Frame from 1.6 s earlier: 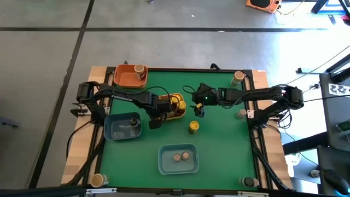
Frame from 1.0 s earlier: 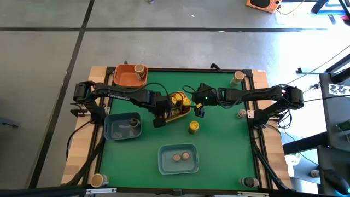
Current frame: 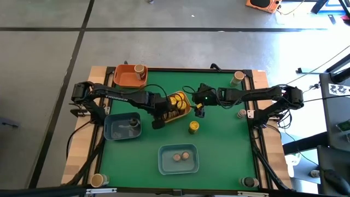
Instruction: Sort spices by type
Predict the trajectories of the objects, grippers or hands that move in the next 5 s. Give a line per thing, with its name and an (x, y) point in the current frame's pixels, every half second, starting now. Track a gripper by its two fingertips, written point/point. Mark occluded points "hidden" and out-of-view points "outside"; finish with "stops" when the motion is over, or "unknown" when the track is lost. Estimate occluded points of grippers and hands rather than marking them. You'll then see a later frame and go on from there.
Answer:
yellow tray: (172, 107) (172, 107) (172, 107) (171, 108) (169, 110) (167, 112) (166, 114) stops
yellow-lidded spice jar: (179, 99) (179, 99) (179, 99) (179, 100) (178, 104) (176, 108) (176, 111) stops
yellow-lidded spice jar: (182, 107) (182, 107) (182, 107) (180, 108) (177, 113) (174, 117) (173, 119) (174, 120) (175, 120) (176, 120) (180, 119)
yellow-lidded spice jar: (172, 103) (172, 103) (172, 103) (171, 104) (169, 107) (168, 109) (167, 111) (167, 112) stops
yellow-lidded spice jar: (170, 114) (170, 114) (170, 114) (168, 115) (166, 117) (163, 119) (162, 120) (163, 121) (163, 121) (164, 121) (167, 121)
robot's left gripper: (162, 114)/(162, 114) (163, 120)/(163, 120) (158, 124)/(158, 124) (164, 116)/(164, 116) (160, 116)/(161, 116) (159, 115)/(159, 115) (153, 114)/(153, 114) (156, 116)/(156, 116) (152, 118)/(152, 118) (152, 120)/(152, 120) (155, 120)/(155, 120)
robot's right gripper: (190, 106)/(192, 95) (203, 118)/(204, 107) (194, 123)/(195, 112) (193, 115)/(196, 103) (196, 99)/(199, 91) (194, 99)/(196, 93) (192, 101)/(193, 95) stops

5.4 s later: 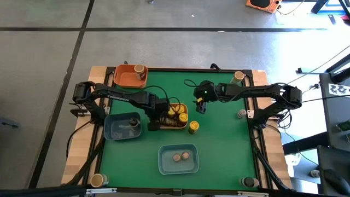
yellow tray: (170, 116) (175, 117) (178, 117) (178, 117) stops
yellow-lidded spice jar: (194, 127) (194, 127) (196, 127) (196, 128) (196, 128) (196, 128) (196, 128) (196, 128) (196, 128) (191, 130) (180, 127)
yellow-lidded spice jar: (183, 119) (188, 117) (192, 115) (190, 116) (188, 117) (188, 117) (188, 118) (188, 118) (187, 117) (187, 117) hidden
yellow-lidded spice jar: (171, 113) (175, 112) stops
yellow-lidded spice jar: (169, 121) (173, 121) (178, 121) (178, 121) (179, 121) (179, 121) (179, 120) (179, 120) (178, 120) (178, 120) hidden
robot's left gripper: (158, 118)/(158, 119) (164, 119)/(164, 119) (171, 119)/(171, 119) (175, 118)/(175, 119) (180, 117)/(180, 118) (173, 121)/(173, 121) (167, 130)/(167, 130) (167, 131)/(167, 132) (167, 131)/(167, 132) (162, 132)/(162, 133) (155, 131)/(155, 131)
robot's right gripper: (193, 101)/(195, 95) (193, 101)/(195, 95) (193, 101)/(194, 95) (196, 111)/(197, 105) (194, 111)/(195, 105) (205, 114)/(205, 107) (200, 130)/(200, 119) (197, 132)/(198, 119) (196, 133)/(195, 124) (197, 133)/(196, 124) (176, 129)/(176, 120)

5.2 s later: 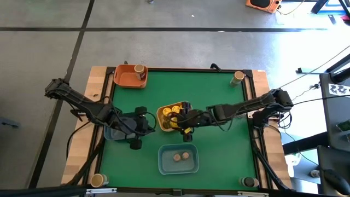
robot's right gripper: (172, 127)/(172, 118) (171, 126)/(171, 117) (170, 128)/(170, 119) (175, 128)/(174, 116) (209, 115)/(212, 102) (229, 111)/(233, 100) (236, 115)/(240, 104) (239, 115)/(244, 105) (243, 118)/(247, 108) (242, 116)/(244, 110) (240, 116)/(242, 111)

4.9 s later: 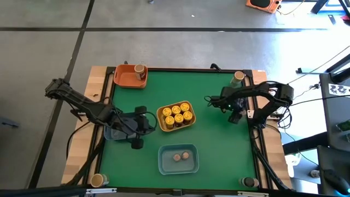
robot's left gripper: (155, 130)/(155, 130) (159, 134)/(159, 134) (159, 138)/(159, 138) (153, 148)/(153, 149) (146, 158)/(146, 159) (145, 159)/(145, 160) (145, 159)/(145, 160) (145, 159)/(145, 160) (145, 159)/(145, 160) (145, 160)/(145, 160) (151, 151)/(150, 158)
robot's right gripper: (242, 116)/(244, 111) (234, 116)/(236, 110) (228, 122)/(229, 116) (207, 141)/(207, 134) (189, 163)/(188, 155) (187, 172)/(187, 164) (190, 165)/(191, 158) (191, 165)/(192, 158) (192, 169)/(193, 156) (199, 169)/(198, 155) (212, 164)/(213, 150)

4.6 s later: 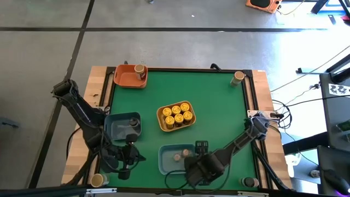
black-capped spice bottle: (247, 182) (247, 182) (247, 182) (247, 177) (247, 171) (247, 166) (247, 166) (240, 165) (228, 165) (220, 159) (214, 152)
robot's left gripper: (146, 159)/(146, 160) (153, 150)/(152, 158) (158, 145)/(159, 153) (158, 146)/(158, 155) (158, 146)/(158, 155) (158, 146)/(158, 155) (157, 148)/(157, 157) (157, 148)/(157, 156) (156, 149)/(155, 158) (150, 155)/(149, 164) (153, 149)/(153, 159)
robot's right gripper: (199, 168)/(199, 154) (220, 163)/(222, 150) (247, 179)/(254, 168) (246, 182)/(254, 172) (246, 186)/(254, 175) (247, 182)/(252, 170) (245, 174)/(242, 162) (243, 173)/(239, 162) (228, 166)/(228, 160) (209, 151)/(212, 145) (203, 142)/(207, 137)

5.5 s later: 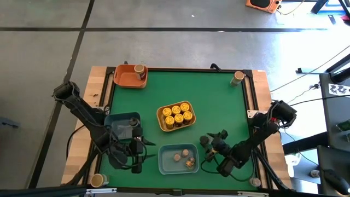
black-capped spice bottle: (207, 144) (199, 136) (197, 135) (201, 136) (199, 136) (191, 133) (183, 129) (180, 128) (179, 128) (165, 128) (138, 130)
robot's left gripper: (156, 145)/(156, 155) (157, 143)/(158, 152) (157, 144)/(158, 153) (158, 143)/(158, 152) (163, 134)/(164, 143) (172, 131)/(172, 140) (178, 123)/(178, 136) (179, 121)/(178, 134) (180, 123)/(179, 132) (168, 123)/(167, 132) (131, 126)/(133, 134)
robot's right gripper: (201, 143)/(207, 134) (202, 146)/(208, 135) (199, 139)/(199, 129) (202, 138)/(202, 134) (199, 137)/(200, 133) (186, 134)/(187, 130) (184, 133)/(185, 129) (179, 128)/(179, 124) (178, 130)/(179, 125) (184, 140)/(184, 125) (184, 143)/(184, 128)

